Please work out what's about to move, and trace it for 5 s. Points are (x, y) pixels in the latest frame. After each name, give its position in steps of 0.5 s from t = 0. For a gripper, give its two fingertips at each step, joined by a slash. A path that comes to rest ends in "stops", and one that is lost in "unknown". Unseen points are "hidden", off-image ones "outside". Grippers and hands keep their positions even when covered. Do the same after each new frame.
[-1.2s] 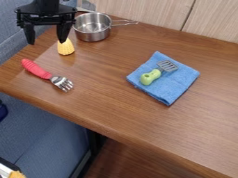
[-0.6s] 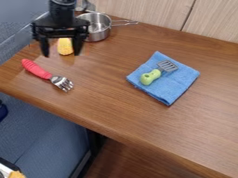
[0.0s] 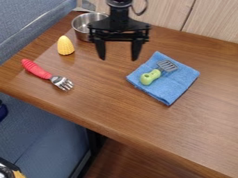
green-handled spatula: (159, 72) (159, 72) (159, 72) (159, 72) (159, 72) (157, 58) (139, 46) (100, 38) (78, 48) (72, 52) (74, 52)
yellow toy corn: (65, 46) (65, 46) (65, 46) (65, 46) (65, 46) (65, 46) (65, 46) (65, 46) hidden hidden (60, 41)
black robot gripper: (103, 60)/(134, 61) (126, 69)/(157, 72) (129, 75)/(159, 80) (135, 82)/(160, 88) (140, 86)/(156, 90) (137, 73)/(154, 76) (121, 63)/(138, 64) (85, 56)/(101, 55) (70, 65)/(85, 62) (67, 70)/(81, 67) (65, 70)/(82, 67)

